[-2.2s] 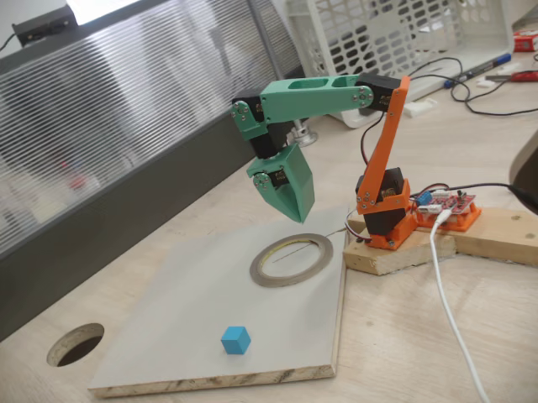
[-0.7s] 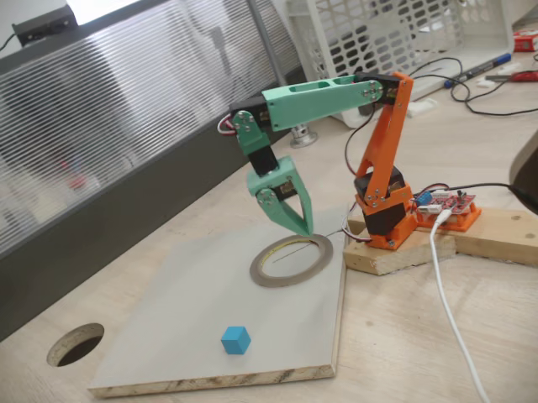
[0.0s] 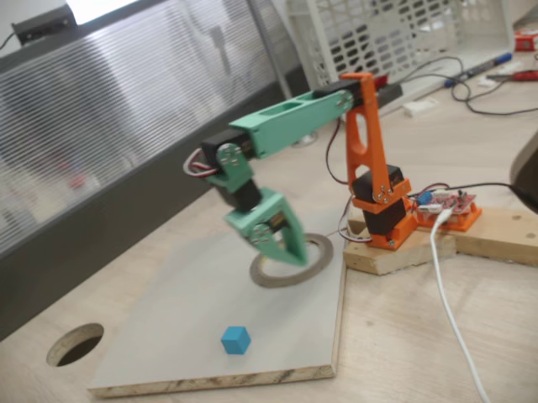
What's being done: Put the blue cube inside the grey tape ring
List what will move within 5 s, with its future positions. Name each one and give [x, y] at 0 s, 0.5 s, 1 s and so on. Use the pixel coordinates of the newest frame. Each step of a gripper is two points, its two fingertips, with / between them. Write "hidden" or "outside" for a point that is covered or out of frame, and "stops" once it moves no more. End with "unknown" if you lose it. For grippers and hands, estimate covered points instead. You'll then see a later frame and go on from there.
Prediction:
gripper: [321, 276]/[321, 276] [242, 342]/[242, 342] [240, 342]/[240, 342] [239, 342]/[239, 342] [248, 329]/[238, 298] [242, 310]/[232, 253] [260, 335]/[242, 270] [259, 335]/[243, 269] [266, 336]/[247, 270] [268, 360]/[258, 321] [266, 367]/[262, 348]

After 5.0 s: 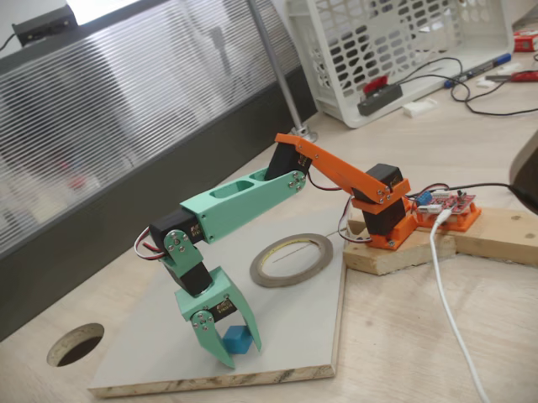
blue cube: [237, 339] [218, 311] [217, 276] [249, 235] [287, 248] [292, 251] [288, 252] stops
gripper: [266, 367]/[262, 348] [237, 336]/[235, 320] [223, 321]/[224, 307] [271, 253]/[281, 240] [310, 269]/[320, 255] [297, 277]/[308, 264] [296, 277]/[307, 264] [296, 277]/[306, 264] [303, 273]/[323, 247] [307, 258]/[342, 207] [291, 212]/[321, 166]

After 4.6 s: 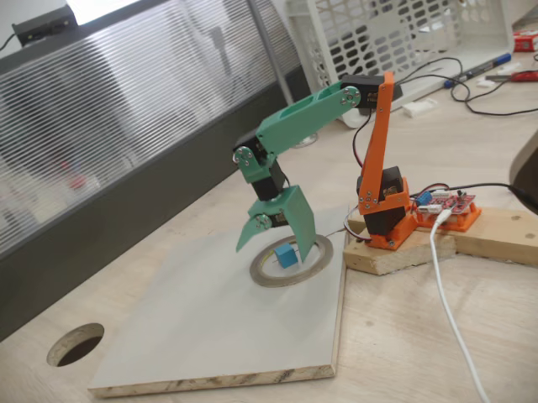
gripper: [306, 256]/[341, 205] [290, 212]/[317, 167] [290, 212]/[314, 169] [302, 225]/[313, 204] [301, 224]/[301, 224] stops

